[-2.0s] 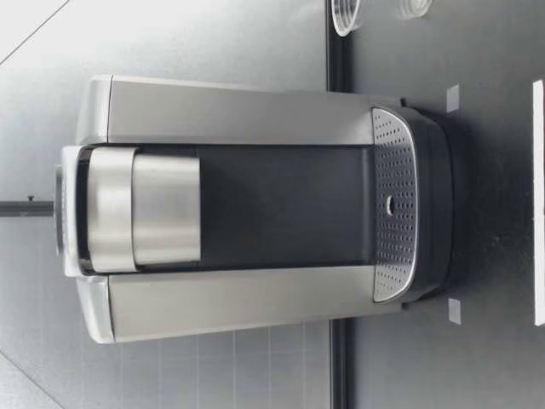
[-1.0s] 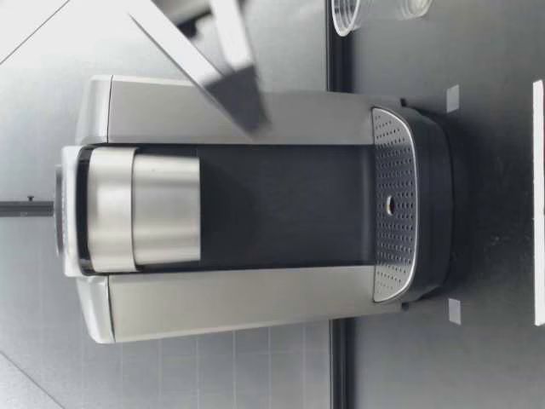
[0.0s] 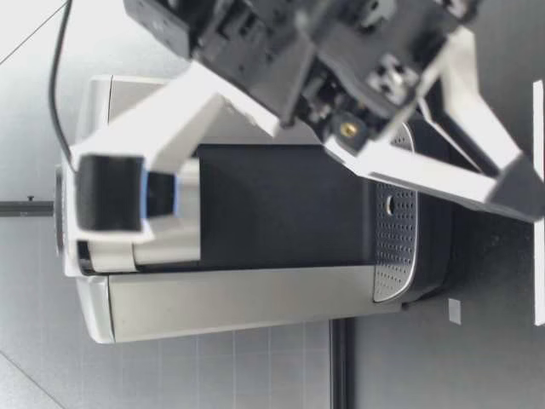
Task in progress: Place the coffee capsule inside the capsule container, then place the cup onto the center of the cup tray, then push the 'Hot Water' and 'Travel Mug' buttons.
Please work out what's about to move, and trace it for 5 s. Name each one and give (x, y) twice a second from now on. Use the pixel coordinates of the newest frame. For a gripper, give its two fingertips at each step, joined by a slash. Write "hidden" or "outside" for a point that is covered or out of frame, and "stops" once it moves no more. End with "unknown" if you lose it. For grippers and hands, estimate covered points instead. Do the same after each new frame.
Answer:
silver coffee machine lid: (96, 210) (96, 210) (96, 210) (96, 210) (96, 210) (96, 210) (96, 210) (96, 210) (96, 210) (70, 211) (47, 211)
right gripper: (534, 222)/(543, 210) (542, 252)/(543, 236) (543, 278)/(543, 261) (543, 306)/(543, 289) (543, 315)/(543, 298) (543, 321)/(543, 304) (419, 286)/(422, 273) (263, 246)/(268, 238) (106, 205)/(114, 203) (0, 209)/(4, 206) (0, 181)/(0, 181)
left gripper: outside (498, 374)/(528, 407) (521, 357)/(541, 407) (542, 341)/(543, 407) (543, 325)/(543, 407) (543, 324)/(543, 399) (480, 320)/(490, 381) (399, 316)/(420, 367) (318, 312)/(351, 354) stops

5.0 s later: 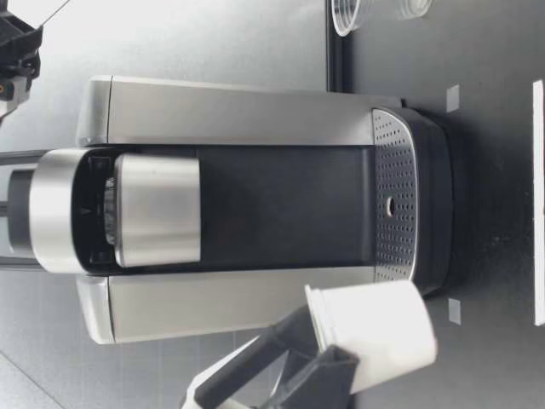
white coffee capsule: (372, 336) (352, 324) (274, 296) (59, 259) (8, 232) (26, 230) (56, 226) (55, 228) (62, 226) (89, 212) (89, 212)
silver coffee machine lid: (47, 211) (35, 211) stops
right gripper: (0, 181)/(0, 181) (1, 166)/(3, 166) (6, 164)/(16, 164) outside outside outside outside outside outside outside outside
left gripper: (316, 310)/(348, 352) (296, 301)/(325, 340) (264, 290)/(288, 319) outside (0, 240)/(7, 230) (0, 237)/(40, 226) (17, 232)/(81, 219) (15, 234)/(78, 219) (16, 236)/(80, 218) (24, 252)/(83, 233) (69, 313)/(102, 304)

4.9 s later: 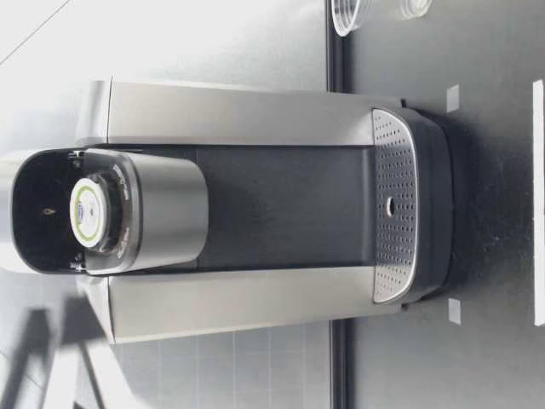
white coffee capsule: (89, 212) (89, 212) (89, 212) (104, 211) hidden hidden hidden hidden hidden hidden hidden
clear plastic cup: (377, 7) (377, 7) (377, 7) (377, 7) (377, 7) (377, 7) (377, 7) (377, 7) (377, 7) (378, 8) (366, 12)
silver coffee machine lid: (31, 211) (31, 211) (32, 211) (55, 211) (83, 211) (94, 211) stops
right gripper: outside (0, 156)/(3, 156) (9, 164)/(21, 164) (0, 177)/(0, 177) (26, 192)/(33, 191) (21, 111)/(30, 113) outside outside outside outside outside
left gripper: (37, 310)/(76, 297) (197, 326)/(208, 331) (193, 347)/(204, 349) (187, 361)/(200, 365) (189, 361)/(202, 365) (189, 361)/(203, 365) (189, 361)/(203, 365) (194, 363)/(207, 367) (202, 367)/(216, 370) (209, 371)/(223, 374) (216, 375)/(229, 378)

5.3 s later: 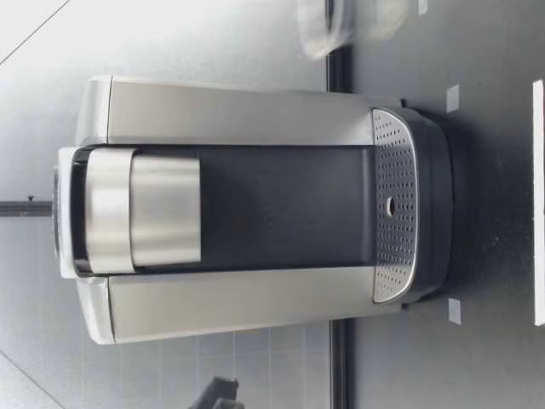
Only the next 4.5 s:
clear plastic cup: (349, 17) (332, 101) (325, 160) (334, 182) (341, 200) (344, 200) stops
right gripper: outside outside (287, 112)/(296, 108) (297, 136)/(306, 131) (302, 150)/(312, 145) (290, 131)/(305, 119) (277, 111)/(298, 94) outside outside outside
left gripper: (219, 377)/(232, 381) (211, 393)/(224, 397) (206, 403)/(220, 406) outside outside outside outside outside outside outside

